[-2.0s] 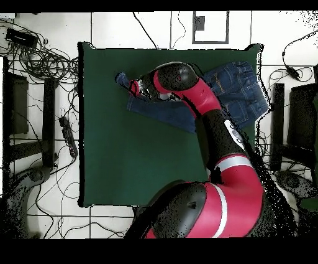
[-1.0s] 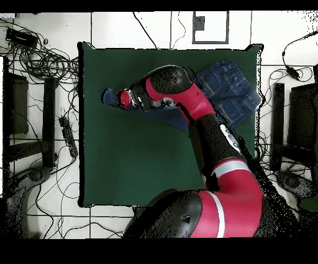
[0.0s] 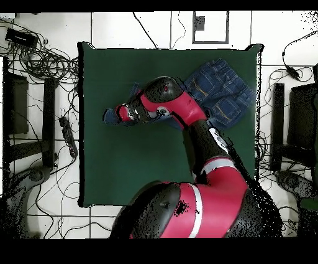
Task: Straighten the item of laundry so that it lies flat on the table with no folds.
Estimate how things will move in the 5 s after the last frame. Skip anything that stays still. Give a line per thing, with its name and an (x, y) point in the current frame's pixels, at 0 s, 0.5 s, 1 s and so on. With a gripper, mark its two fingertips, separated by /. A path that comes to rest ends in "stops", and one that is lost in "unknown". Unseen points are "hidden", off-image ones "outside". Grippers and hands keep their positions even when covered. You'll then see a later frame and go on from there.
blue denim jeans: (192, 100) (192, 101) (192, 102) (193, 101) (193, 101) (193, 101) (193, 101) (193, 99) (195, 96) (197, 93) (197, 92)
gripper: (117, 121)/(117, 121) (126, 127)/(126, 127) (128, 132)/(128, 132) (129, 125)/(129, 125) (131, 121)/(131, 121) (131, 124)/(131, 124) (130, 119)/(130, 119) (131, 110)/(131, 110) (140, 77)/(140, 77) (152, 50)/(152, 50) (156, 47)/(156, 47)

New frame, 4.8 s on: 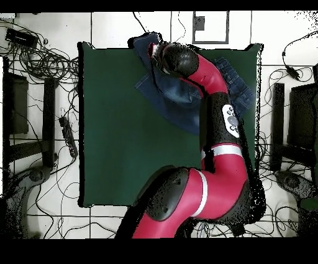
gripper: (155, 47)/(155, 47) (156, 47)/(156, 47) (156, 47)/(156, 47) (160, 52)/(160, 52) (151, 52)/(160, 53) (144, 54)/(153, 56) (141, 60)/(150, 60) (152, 70)/(161, 67) (169, 62)/(179, 59) (175, 49)/(187, 47) (174, 34)/(187, 32)

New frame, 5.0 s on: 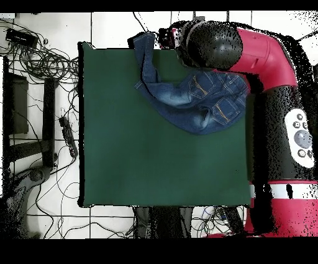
gripper: (174, 32)/(186, 30) (154, 22)/(167, 19) (143, 19)/(156, 16) (141, 29)/(153, 27) (140, 44)/(150, 43) (138, 51)/(149, 49) (144, 54)/(153, 53) (153, 59)/(162, 57) (164, 60)/(173, 58) (172, 62)/(181, 60) (179, 60)/(188, 57)

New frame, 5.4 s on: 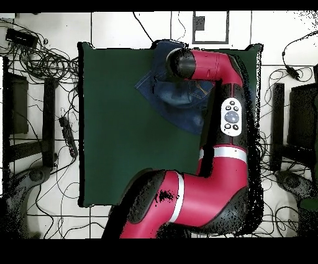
gripper: (182, 57)/(192, 54) (184, 54)/(194, 52) (185, 41)/(196, 39) (196, 35)/(208, 33) (207, 48)/(220, 47) (211, 61)/(224, 60) (216, 73)/(228, 73) (222, 83)/(234, 83) (228, 92)/(239, 91) (225, 94)/(236, 93) (225, 97)/(236, 94)

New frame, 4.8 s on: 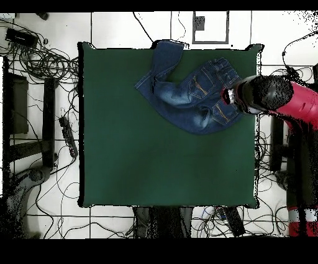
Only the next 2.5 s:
gripper: (225, 95)/(235, 93) (226, 97)/(237, 95) (231, 91)/(241, 88) (234, 89)/(245, 86) (232, 93)/(242, 90) (230, 94)/(240, 91)

